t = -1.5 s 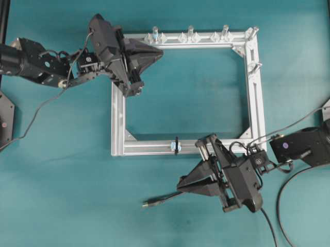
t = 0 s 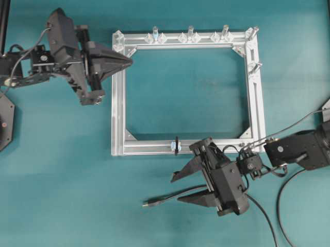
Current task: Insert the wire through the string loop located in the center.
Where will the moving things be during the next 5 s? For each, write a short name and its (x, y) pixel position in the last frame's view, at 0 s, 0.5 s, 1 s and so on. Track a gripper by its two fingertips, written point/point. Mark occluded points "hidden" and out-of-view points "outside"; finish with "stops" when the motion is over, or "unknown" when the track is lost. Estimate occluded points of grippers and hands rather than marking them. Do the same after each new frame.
black wire with USB plug: (249, 198) (249, 198) (249, 198) (249, 198) (252, 198) (254, 196) (255, 194) (260, 191) (269, 186) (275, 183) (277, 179)
robot's left gripper: (129, 60)/(130, 64) (120, 62)/(121, 66) (118, 64)/(119, 68) (118, 70)/(119, 73) (118, 70)/(119, 74) (118, 71)/(119, 75) (118, 73)/(119, 77) (118, 74)/(119, 78) (118, 75)/(119, 79) (118, 75)/(119, 79) (118, 79)/(119, 83)
robot's right gripper: (182, 206)/(172, 183) (183, 212)/(173, 189) (178, 212)/(169, 191) (177, 212)/(169, 191) (176, 204)/(174, 200) (176, 204)/(174, 200) (176, 202)/(174, 198) (181, 196)/(180, 191) (196, 189)/(194, 184) (204, 182)/(203, 178) (205, 160)/(205, 156)

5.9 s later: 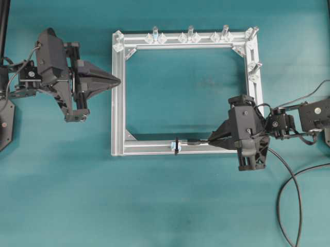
black wire with USB plug: (281, 173) (281, 173) (279, 173) (273, 173) (266, 172) (263, 172) stops
robot's left gripper: (118, 80)/(118, 84) (118, 80)/(118, 84) (118, 80)/(118, 84) (118, 80)/(118, 84) (117, 82)/(117, 86) (118, 87)/(118, 91) (131, 103)/(132, 118) (153, 107)/(153, 140) (160, 120)/(158, 155) (168, 130)/(166, 164) (165, 131)/(164, 164)
robot's right gripper: (210, 145)/(210, 140) (210, 145)/(209, 140) (206, 145)/(206, 141) (192, 147)/(192, 142) (182, 148)/(182, 144) stops

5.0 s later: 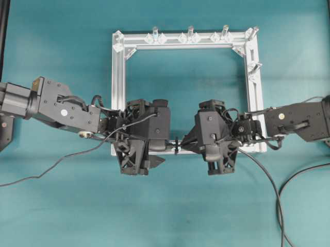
black wire with USB plug: (263, 172) (263, 172) (262, 170) (262, 170) (262, 170) (262, 171) (262, 172) (256, 174) (242, 176) (225, 174) (214, 172)
robot's left gripper: (166, 131)/(164, 164) (168, 137)/(167, 157) (163, 142)/(162, 152) (162, 142)/(162, 151) (162, 142)/(161, 152) (160, 142)/(160, 151) (159, 142)/(159, 151) (151, 142)/(150, 150) (135, 140)/(135, 148) (109, 137)/(109, 145) (90, 135)/(89, 143)
robot's right gripper: (182, 149)/(182, 144) (182, 149)/(181, 145) (179, 148)/(179, 144) (179, 149)/(179, 144) (179, 148)/(179, 144) (182, 148)/(182, 144) (185, 161)/(184, 132) (198, 158)/(196, 128) (214, 156)/(212, 126) (216, 156)/(214, 126) (218, 156)/(216, 126)

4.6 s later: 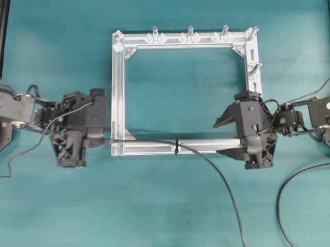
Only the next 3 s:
black wire with USB plug: (221, 174) (211, 172) (211, 172) (213, 174) stops
robot's left gripper: (102, 136)/(102, 145) (88, 135)/(87, 143) (87, 137)/(86, 145) (93, 142)/(92, 150) (92, 144)/(91, 152) (90, 143)/(90, 154) (92, 139)/(91, 159)

